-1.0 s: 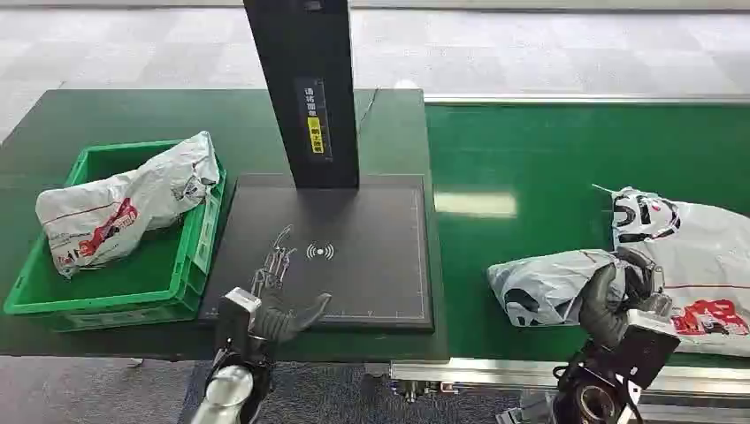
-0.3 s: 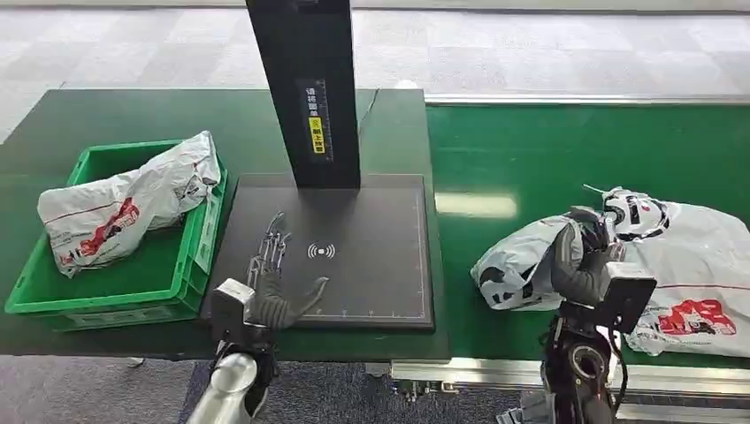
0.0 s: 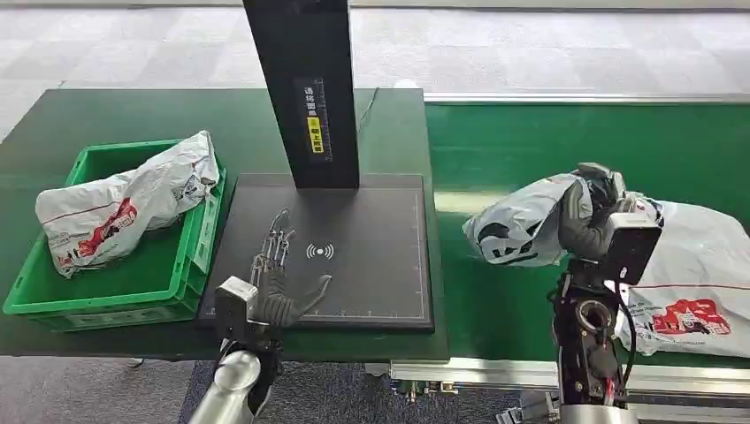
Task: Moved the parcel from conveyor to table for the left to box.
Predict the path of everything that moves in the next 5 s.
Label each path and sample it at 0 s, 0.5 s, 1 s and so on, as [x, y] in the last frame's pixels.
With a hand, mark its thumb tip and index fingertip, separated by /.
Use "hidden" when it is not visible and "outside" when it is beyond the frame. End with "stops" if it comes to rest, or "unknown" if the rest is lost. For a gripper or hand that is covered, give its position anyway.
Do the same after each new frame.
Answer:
white plastic mailer parcel with red print: [533, 220] [531, 150] [368, 138] [334, 178] [301, 218] [286, 239] [284, 245] [282, 239] [281, 236] [276, 235] [278, 231]
white plastic mailer parcel with red print: [682, 275] [675, 275] [667, 275] [660, 275] [653, 275] [647, 275] [641, 274] [634, 274] [628, 274] [621, 274] [614, 275]
left robot hand: [329, 278]/[287, 211] [337, 276]/[295, 207] [346, 272]/[304, 204] [342, 279]/[299, 210] [339, 285]/[295, 217] [319, 279]/[276, 231] [293, 266]/[251, 247] [284, 262]/[244, 246] [276, 261]/[240, 249] [266, 264]/[236, 252] [270, 261]/[239, 250]
right robot hand: [577, 185]/[577, 170] [579, 91]/[574, 78] [421, 80]/[413, 67] [338, 160]/[328, 141] [256, 241]/[243, 216] [243, 304]/[219, 252] [271, 345]/[236, 260] [282, 343]/[251, 258] [312, 331]/[299, 242] [398, 279]/[444, 178] [421, 265]/[490, 160]

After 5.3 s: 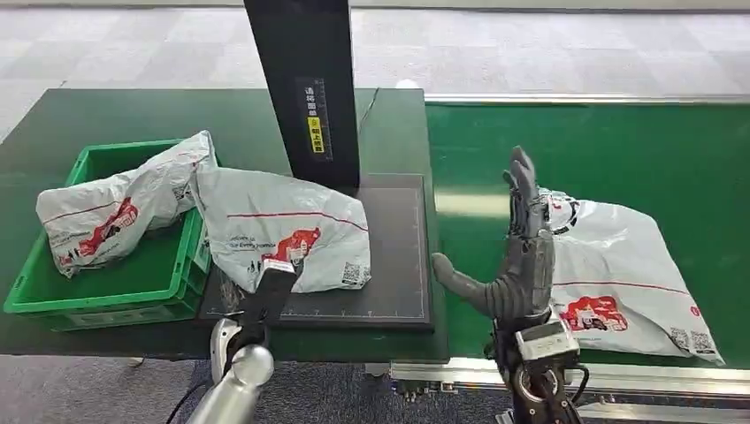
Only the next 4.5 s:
white plastic mailer parcel with red print: [279, 228] [280, 237] [281, 246] [244, 239] [198, 227] [152, 214] [139, 194] [134, 178] [124, 189] [97, 207]
white plastic mailer parcel with red print: [611, 275] [600, 275] [590, 274] [581, 274] [573, 273] [564, 273] [555, 273] [547, 273] [537, 272] [527, 271]
left robot hand: [272, 259]/[240, 249] [270, 258]/[242, 249] [269, 257]/[243, 249] [241, 248]/[218, 245] [208, 238]/[185, 240] [174, 227]/[153, 235] [152, 213]/[123, 207] [136, 199]/[103, 177] [129, 193]/[105, 171] [94, 205]/[67, 184]
right robot hand: [435, 258]/[518, 149] [441, 283]/[509, 189] [447, 309]/[501, 230] [447, 318]/[497, 242] [446, 323]/[494, 246] [444, 328]/[490, 251] [443, 328]/[488, 251] [443, 329]/[486, 254] [450, 341]/[493, 267] [457, 346]/[502, 273]

